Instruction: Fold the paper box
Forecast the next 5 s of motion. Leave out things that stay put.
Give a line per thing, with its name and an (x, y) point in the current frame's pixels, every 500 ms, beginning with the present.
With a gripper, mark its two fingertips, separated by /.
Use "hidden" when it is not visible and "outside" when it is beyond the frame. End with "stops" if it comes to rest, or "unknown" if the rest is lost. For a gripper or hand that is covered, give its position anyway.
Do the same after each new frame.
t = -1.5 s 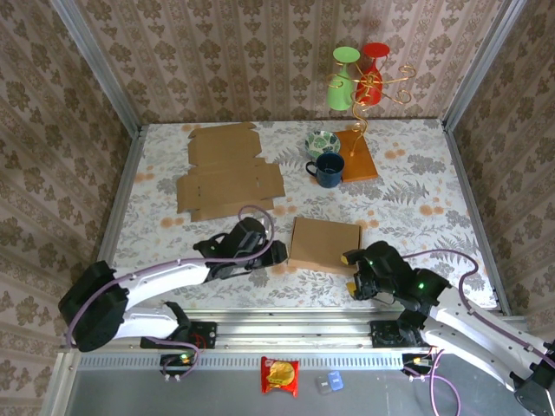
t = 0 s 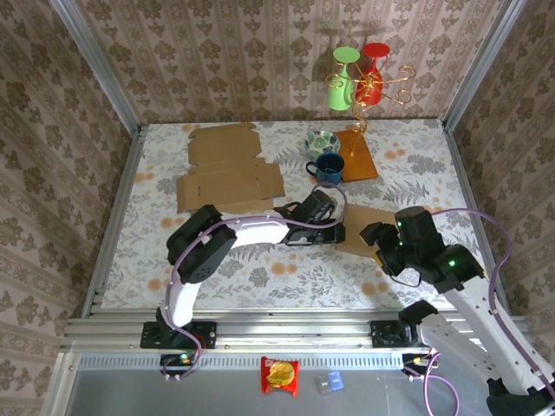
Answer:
cardboard box with flaps: (228, 174) (228, 174) (228, 174) (228, 174) (228, 172) (229, 169) (235, 163) (254, 174) (261, 182) (258, 182) (257, 182)
robot's left gripper: (336, 237)/(343, 237) (345, 231)/(356, 230) (275, 188)/(303, 191) (175, 234)/(183, 217) (184, 207)/(187, 194) (188, 201)/(189, 196) (194, 189)/(194, 189) (217, 199)/(217, 199) (223, 207)/(223, 207) stops
robot's right gripper: (363, 236)/(374, 254) (369, 236)/(382, 253) (362, 229)/(376, 245) (327, 220)/(343, 233) (321, 214)/(336, 227) (319, 213)/(335, 226) (307, 215)/(318, 229) (263, 208)/(271, 223) (264, 206)/(269, 220) (271, 213)/(275, 228) (267, 211)/(268, 215)

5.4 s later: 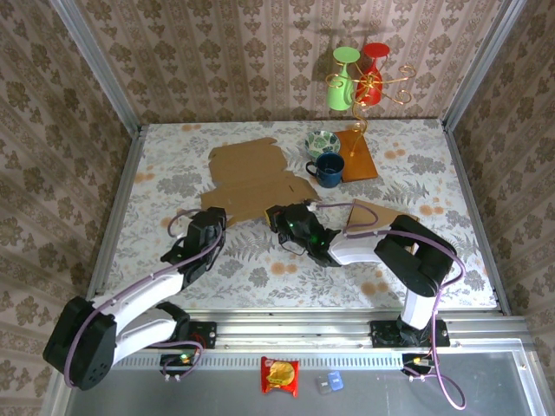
cardboard box with flaps: (256, 183) (256, 190) (257, 198) (272, 225) (275, 233) (275, 230) (278, 227) (280, 228) stops
robot's left gripper: (220, 213)/(220, 209) (198, 213)/(203, 200) (158, 195)/(168, 183) (172, 201)/(181, 191) (187, 217)/(194, 212) (195, 220)/(200, 218) (213, 217)/(218, 216) (219, 222)/(228, 221) (223, 227)/(233, 227) (227, 230)/(240, 231) (230, 230)/(239, 231)
robot's right gripper: (268, 210)/(268, 210) (268, 190)/(268, 190) (262, 175)/(262, 176) (256, 184)/(256, 185) (261, 195)/(262, 195) (258, 187)/(259, 188) (258, 189)/(258, 190) (258, 189)/(258, 189) (261, 192)/(262, 192) (262, 194)/(263, 194) (262, 197)/(262, 197)

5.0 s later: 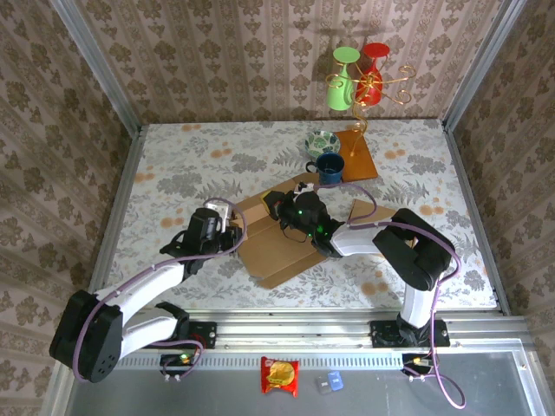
cardboard box with flaps: (281, 231) (280, 232) (279, 234) (277, 235) (277, 234) (277, 231) (271, 205) (284, 184) (285, 175) (285, 171) (283, 167)
robot's left gripper: (230, 230)/(239, 231) (232, 229)/(240, 229) (233, 227)/(240, 227) (233, 226)/(238, 225) (234, 223)/(237, 222) (233, 221)/(234, 221) (228, 203)/(229, 202) (250, 189)/(251, 189) (256, 184)/(257, 183) (262, 187)/(262, 186) (261, 185)/(262, 184)
robot's right gripper: (262, 197)/(262, 197) (261, 199)/(262, 199) (260, 200)/(260, 200) (261, 200)/(261, 200) (262, 198)/(262, 199) (262, 202)/(266, 213) (302, 157)/(314, 168) (347, 147)/(358, 151) (327, 156)/(337, 162) (313, 148)/(323, 154) (319, 144)/(329, 150)

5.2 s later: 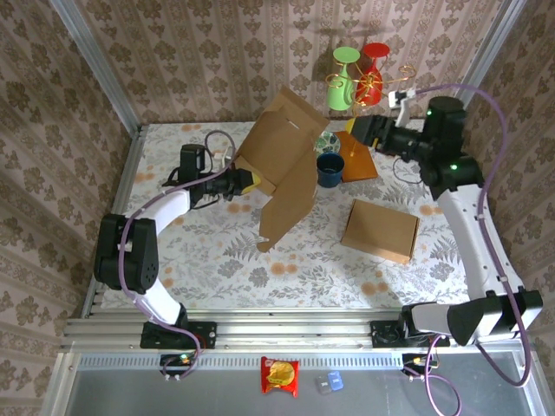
cardboard box with flaps: (282, 166) (286, 173) (290, 179) (288, 182) (286, 188) (287, 191) (290, 192) (294, 192) (298, 192) (303, 193) (305, 194)
robot's left gripper: (260, 182)/(260, 181) (264, 189)/(265, 188) (266, 192)/(266, 191) (267, 192)/(267, 191) (266, 194)/(266, 194) (264, 193)/(265, 193) (262, 196)/(263, 195) stops
robot's right gripper: (345, 125)/(355, 130) (332, 114)/(338, 118) (320, 123)/(325, 125) (309, 137)/(316, 137) (301, 150)/(312, 145) (298, 157)/(310, 149) (298, 159)/(312, 149) (318, 148)/(319, 148) (323, 149)/(323, 148) (324, 152)/(326, 150) (326, 153)/(327, 152)

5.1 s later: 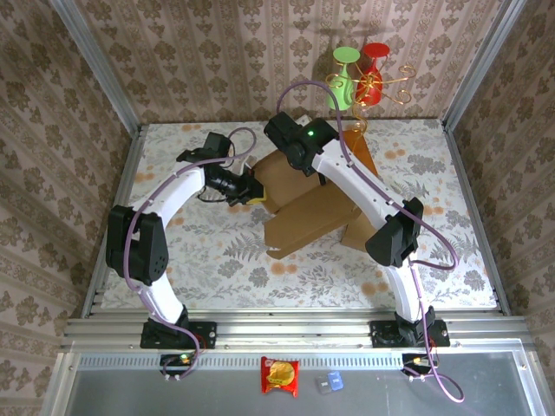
cardboard box with flaps: (305, 194) (302, 199) (297, 217) (293, 234) (292, 233) (293, 236) (293, 236) (292, 236) (295, 233) (294, 223) (290, 220)
robot's left gripper: (265, 199)/(265, 199) (262, 200)/(263, 199) (247, 227)/(252, 225) (250, 226)/(256, 221) (253, 220)/(259, 214) (249, 223)/(258, 216) (235, 222)/(243, 216) (241, 227)/(247, 223) (253, 220)/(257, 216) (242, 214)/(245, 208) (247, 214)/(248, 209)
robot's right gripper: (327, 153)/(327, 152) (325, 160)/(326, 159) (322, 201)/(322, 201) (323, 207)/(323, 206) (323, 208)/(323, 208) (322, 209)/(323, 208) (322, 209)/(322, 209) (322, 212)/(323, 212) (325, 213)/(326, 213) (329, 212)/(330, 212) (324, 213)/(324, 213)

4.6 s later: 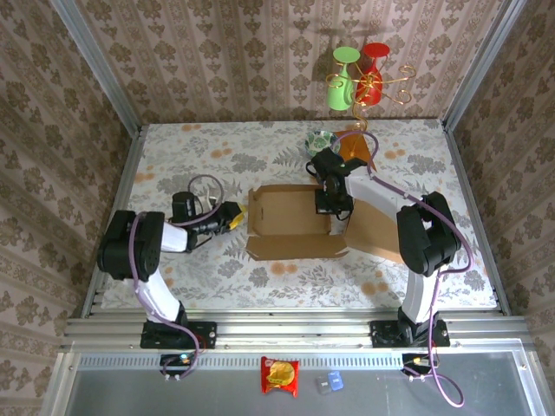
cardboard box with flaps: (294, 221) (289, 219) (290, 220) (292, 225) (289, 236) (286, 241) (282, 244) stops
robot's left gripper: (244, 215)/(246, 209) (248, 212)/(248, 207) (251, 210)/(251, 205) (255, 212)/(258, 207) (254, 228)/(261, 225) (251, 233)/(258, 231) (247, 235)/(253, 235) (245, 235)/(246, 235) (241, 235)/(247, 234) (242, 229)/(247, 228) (244, 233)/(247, 233)
robot's right gripper: (327, 211)/(328, 211) (323, 212)/(323, 212) (322, 213)/(322, 213) (322, 212)/(322, 212) (319, 212)/(319, 212) (315, 214)/(316, 214) (313, 214)/(314, 214) stops

